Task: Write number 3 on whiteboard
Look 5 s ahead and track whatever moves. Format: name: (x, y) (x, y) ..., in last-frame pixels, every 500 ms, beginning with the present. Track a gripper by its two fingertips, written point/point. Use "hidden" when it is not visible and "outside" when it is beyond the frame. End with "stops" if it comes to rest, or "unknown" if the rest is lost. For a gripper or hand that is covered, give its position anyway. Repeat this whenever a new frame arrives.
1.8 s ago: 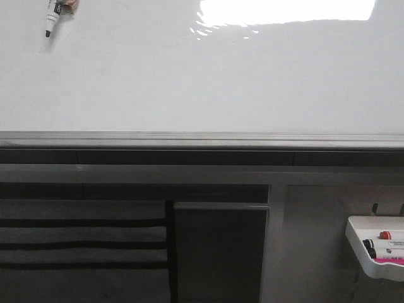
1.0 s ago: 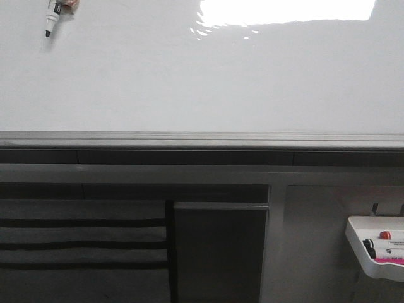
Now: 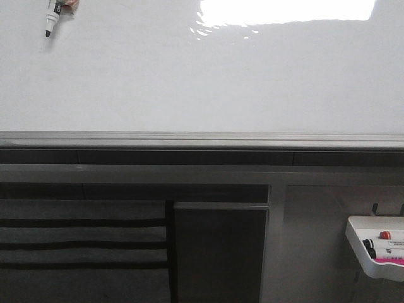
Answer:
black marker with taped red magnet: (56, 5) (56, 5) (56, 5) (56, 5) (56, 5) (56, 5) (56, 5) (56, 5) (56, 5) (50, 7) (30, 4)
left gripper: outside outside outside outside outside outside outside outside outside (59, 15)/(47, 8) (27, 14)/(17, 6)
right gripper: outside outside outside outside outside outside (400, 18)/(403, 0) (370, 11)/(371, 0) (362, 8)/(363, 0) (373, 8)/(374, 0) (381, 7)/(383, 0)

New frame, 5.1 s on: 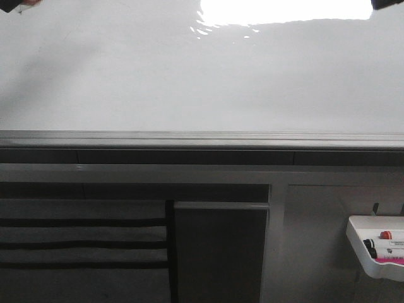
black marker with taped red magnet: (22, 0) (82, 0) (95, 0) (97, 0) (98, 0) (150, 0) (215, 0) (279, 0) (277, 10) (253, 33) (267, 56)
left gripper: (14, 8)/(5, 0) (61, 11)/(52, 0) (72, 13)/(62, 0) (73, 12)/(64, 0) (73, 11)/(64, 0) outside outside outside outside outside outside
right gripper: (374, 6)/(376, 0) (306, 8)/(284, 4) outside outside outside outside outside outside outside (267, 28)/(260, 20) (278, 52)/(286, 46)

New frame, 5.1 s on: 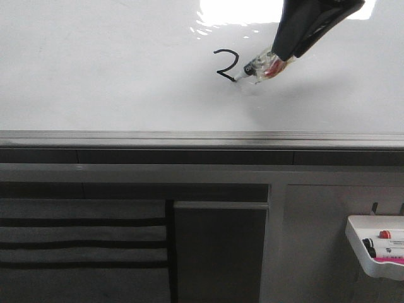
black marker with taped red magnet: (270, 61) (229, 70) (291, 46) (313, 60) (282, 47) (215, 13) (203, 9) (207, 18) (209, 20) (212, 12) (109, 2)
left gripper: outside outside outside outside outside (138, 42)/(136, 6) (149, 69)/(158, 23) (150, 65)/(158, 15) (152, 61)/(159, 15) (158, 53)/(162, 11) (89, 18)/(85, 2)
right gripper: (281, 57)/(292, 52) (239, 68)/(253, 63) (309, 51)/(307, 33) (340, 68)/(336, 49) (317, 58)/(312, 37) (257, 29)/(250, 6) (247, 26)/(239, 1) (253, 37)/(242, 9) (255, 40)/(243, 11) (255, 45)/(250, 6) outside

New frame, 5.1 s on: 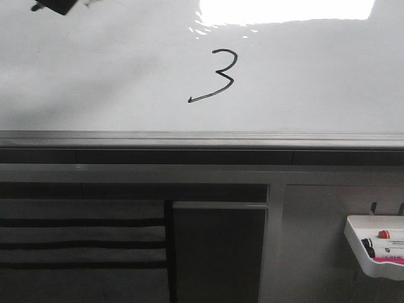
black marker with taped red magnet: (79, 0) (43, 5) (50, 30) (47, 34) stops
left gripper: (69, 9)/(63, 0) (44, 31)/(30, 21) (53, 58)/(57, 24) (44, 37)/(29, 6) outside outside outside outside outside outside outside

